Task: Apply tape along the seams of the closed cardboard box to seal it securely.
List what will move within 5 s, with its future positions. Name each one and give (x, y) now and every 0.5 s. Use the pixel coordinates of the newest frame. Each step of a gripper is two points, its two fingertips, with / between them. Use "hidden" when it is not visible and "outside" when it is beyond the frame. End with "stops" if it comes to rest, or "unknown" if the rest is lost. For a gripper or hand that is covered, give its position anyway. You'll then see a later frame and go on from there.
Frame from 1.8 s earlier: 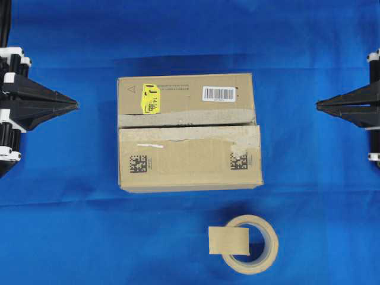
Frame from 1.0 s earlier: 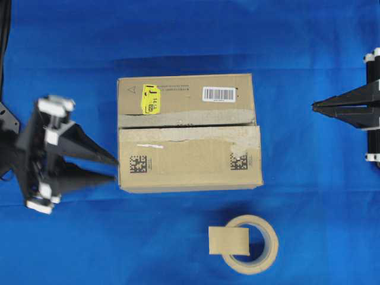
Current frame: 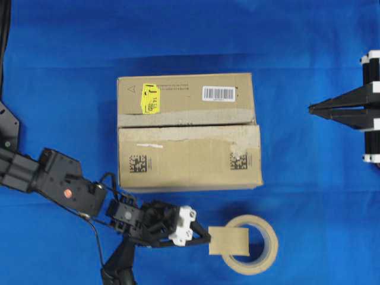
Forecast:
piece of tan tape: (229, 240) (229, 240) (229, 240) (226, 239) (222, 218) (211, 157) (205, 119) (195, 122) (191, 125) stops
robot's left gripper: (211, 243)/(192, 244) (222, 244)/(204, 245) (213, 245)/(211, 245) (214, 246)/(212, 246) (215, 227)/(213, 228) (197, 155)/(196, 156) (196, 122)/(195, 124) (185, 126)/(183, 127) (174, 132)/(173, 133) stops
robot's right gripper: (321, 117)/(320, 103) (321, 117)/(320, 103) (321, 117)/(320, 103) (321, 117)/(319, 103) (320, 118)/(319, 104) (320, 118)/(318, 104) (317, 119)/(316, 105) (312, 120)/(311, 106) (307, 122)/(306, 108) (301, 124)/(299, 104) (254, 135)/(252, 94)

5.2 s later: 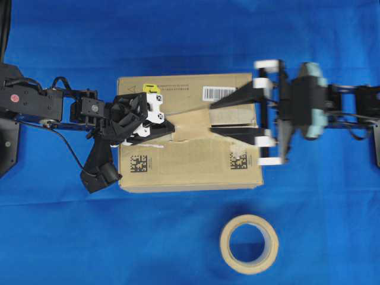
robot's left gripper: (174, 130)/(173, 131) (173, 131)/(172, 132) (173, 131)/(171, 132) (172, 131)/(170, 132) (171, 132)/(169, 133) (185, 124)/(163, 135) (183, 125)/(158, 136) (185, 122)/(160, 135) (184, 104)/(173, 130) (176, 120)/(175, 122) (183, 120)/(183, 123)
robot's right gripper: (223, 138)/(221, 97) (195, 140)/(195, 102) (196, 141)/(197, 107) (204, 138)/(205, 105) (204, 138)/(206, 105) (205, 138)/(206, 105) (207, 139)/(208, 106) (208, 139)/(209, 106) (211, 133)/(211, 96) (203, 107)/(204, 95) (187, 120)/(187, 109)

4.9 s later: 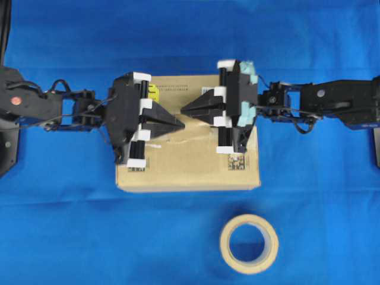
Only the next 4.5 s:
robot's left gripper: (183, 125)/(183, 127) (178, 119)/(178, 121) (165, 120)/(165, 122) (173, 112)/(174, 114) (187, 132)/(187, 135) (174, 139)/(174, 141) (168, 139)/(168, 141) (159, 135)/(159, 138) (148, 118)/(147, 121) (92, 116)/(92, 118)
robot's right gripper: (189, 116)/(190, 105) (187, 124)/(188, 113) (208, 127)/(209, 117) (210, 122)/(211, 111) (193, 120)/(194, 108) (190, 130)/(191, 119) (208, 135)/(210, 125) (218, 140)/(220, 130) (236, 130)/(237, 118) (300, 126)/(298, 113)

